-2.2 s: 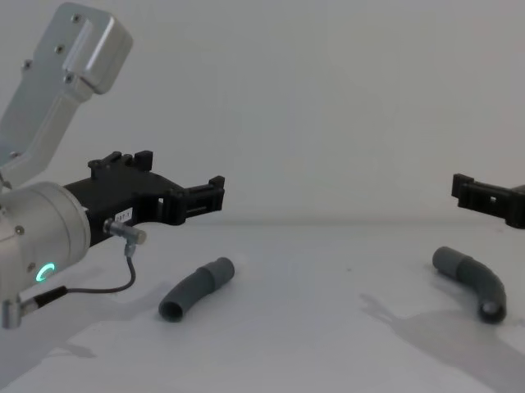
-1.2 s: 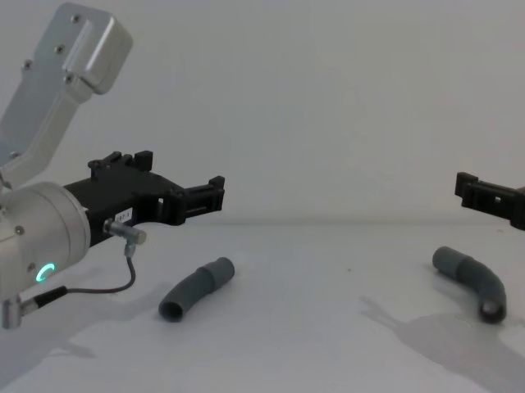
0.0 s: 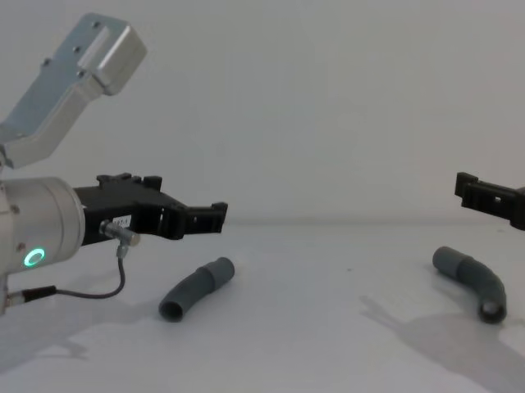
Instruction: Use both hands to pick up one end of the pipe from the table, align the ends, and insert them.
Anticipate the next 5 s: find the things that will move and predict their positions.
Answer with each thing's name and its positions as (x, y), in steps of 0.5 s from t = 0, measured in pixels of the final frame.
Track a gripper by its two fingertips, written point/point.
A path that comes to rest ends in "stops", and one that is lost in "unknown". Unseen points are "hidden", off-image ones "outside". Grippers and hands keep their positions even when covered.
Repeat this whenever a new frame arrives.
left gripper: (154, 188)/(221, 218) (159, 226)/(219, 257) (167, 241)/(224, 269) (174, 256)/(229, 281) (181, 264)/(234, 287) (187, 269)/(238, 291) (194, 271)/(240, 291) (199, 273)/(239, 290) (205, 275)/(234, 289) (211, 277)/(230, 288) (211, 277)/(230, 288)
right gripper: (460, 189)/(523, 165) (460, 189)/(523, 165) (460, 189)/(523, 165) (460, 189)/(523, 165) (460, 189)/(523, 165) (460, 189)/(523, 165) (460, 189)/(523, 165) (460, 189)/(523, 165) (457, 204)/(523, 181) (454, 219)/(523, 196) (452, 239)/(511, 220)

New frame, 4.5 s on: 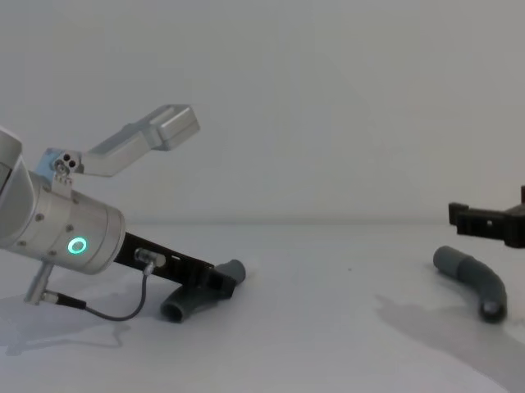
gray hose with white connector: (207, 288) (207, 288) (207, 288) (207, 288) (207, 288) (207, 288) (205, 282) (194, 249) (197, 230) (201, 216) (207, 209)
gray hose with open cuff: (475, 279) (475, 279) (475, 279) (475, 279) (476, 279) (479, 278) (479, 265) (469, 210) (463, 179) (458, 162) (454, 167)
left gripper: (211, 277)/(230, 288) (211, 277)/(230, 288) (211, 277)/(230, 288) (211, 277)/(230, 288) (211, 277)/(230, 288) (211, 277)/(230, 288) (209, 271)/(228, 282) (203, 240)/(221, 254) (205, 219)/(223, 238) (209, 203)/(227, 226) (216, 196)/(232, 220)
right gripper: (454, 219)/(523, 196) (452, 239)/(511, 220) (450, 260)/(497, 243) (449, 278)/(487, 263) (455, 285)/(486, 270) (466, 285)/(481, 272) (468, 270)/(480, 259) (456, 214)/(471, 205) (448, 184)/(469, 175) (442, 169)/(468, 157) (440, 177)/(470, 160)

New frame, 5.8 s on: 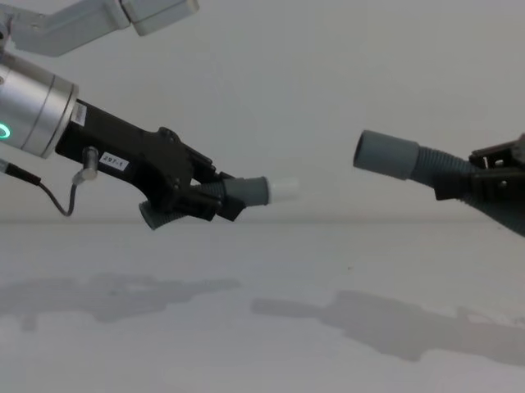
gray hose with white connector: (215, 197) (216, 192) (218, 187) (219, 182) (224, 179) (226, 178) (227, 178) (230, 178) (234, 177) (229, 175) (218, 173)
gray hose with open cuff: (447, 175) (440, 176) (432, 177) (425, 178) (421, 184) (416, 193) (412, 201) (403, 197) (400, 197) (399, 199) (399, 202)
left gripper: (226, 183)/(240, 210) (228, 178)/(241, 205) (230, 173)/(243, 201) (231, 168)/(244, 196) (236, 164)/(249, 193) (237, 163)/(250, 192) (238, 163)/(251, 192) (241, 163)/(254, 192) (244, 162)/(257, 191) (239, 161)/(252, 189) (228, 159)/(242, 186)
right gripper: (437, 188)/(472, 164) (428, 188)/(464, 164) (418, 188)/(455, 164) (409, 188)/(446, 165) (404, 195)/(443, 170) (399, 203)/(437, 179) (395, 210)/(431, 187) (386, 207)/(421, 185) (379, 205)/(415, 184) (378, 207)/(413, 186) (378, 210)/(412, 189)

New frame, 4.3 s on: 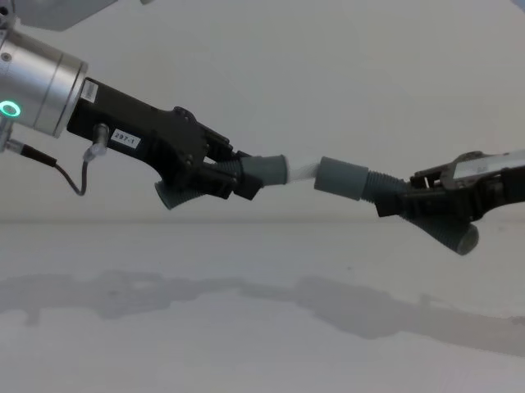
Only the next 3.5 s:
gray hose with white connector: (235, 176) (221, 174) (214, 171) (220, 170) (226, 169) (232, 168) (235, 170) (239, 172)
gray hose with open cuff: (399, 197) (399, 201) (398, 203) (398, 203) (398, 203) (399, 202) (395, 192) (392, 182)
left gripper: (244, 161)/(258, 190) (231, 160)/(244, 187) (225, 158)/(238, 184) (231, 157)/(244, 183) (237, 155)/(250, 183) (243, 154)/(256, 182) (246, 156)/(259, 184) (249, 159)/(262, 186)
right gripper: (378, 205)/(413, 184) (379, 210)/(413, 188) (377, 211)/(411, 190) (378, 211)/(411, 190) (378, 210)/(412, 190) (378, 210)/(412, 190) (374, 197)/(407, 178) (369, 185)/(403, 166)

